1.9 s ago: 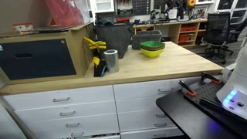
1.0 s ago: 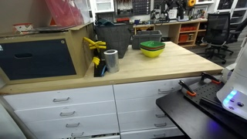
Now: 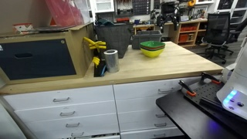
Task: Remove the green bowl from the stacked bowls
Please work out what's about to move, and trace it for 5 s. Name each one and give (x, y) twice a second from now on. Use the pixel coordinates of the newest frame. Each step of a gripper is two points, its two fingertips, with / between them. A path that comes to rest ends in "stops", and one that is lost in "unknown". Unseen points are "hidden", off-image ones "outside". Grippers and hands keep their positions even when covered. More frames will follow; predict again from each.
green bowl: (152, 47) (152, 47) (152, 47) (152, 47) (152, 47) (153, 47) (154, 47) (156, 46) (157, 44) (156, 42) (151, 42)
gripper: (175, 31)/(163, 33) (165, 42)/(155, 44) (155, 47)/(146, 49) (147, 44)/(138, 46) (148, 42)/(140, 44) (149, 45)/(142, 46) (146, 45)/(145, 46) (146, 44)/(146, 44) (147, 42)/(146, 42) (146, 40)/(146, 41) (142, 40)/(141, 40)

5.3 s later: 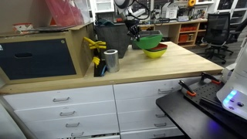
green bowl: (148, 42) (147, 44) (150, 46) (150, 55) (150, 62) stops
gripper: (139, 41)/(138, 41) (137, 44)/(137, 44) (141, 44)/(140, 44) (139, 53)/(139, 53) (139, 60)/(138, 60) (143, 52)/(137, 54) (151, 38)/(142, 40) (158, 34)/(148, 36) (162, 32)/(151, 33) stops

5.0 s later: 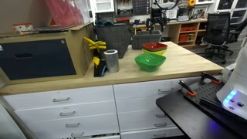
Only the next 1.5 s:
gripper: (162, 32)/(151, 33) (162, 31)/(152, 33) (164, 31)/(156, 33) (174, 23)/(167, 23)

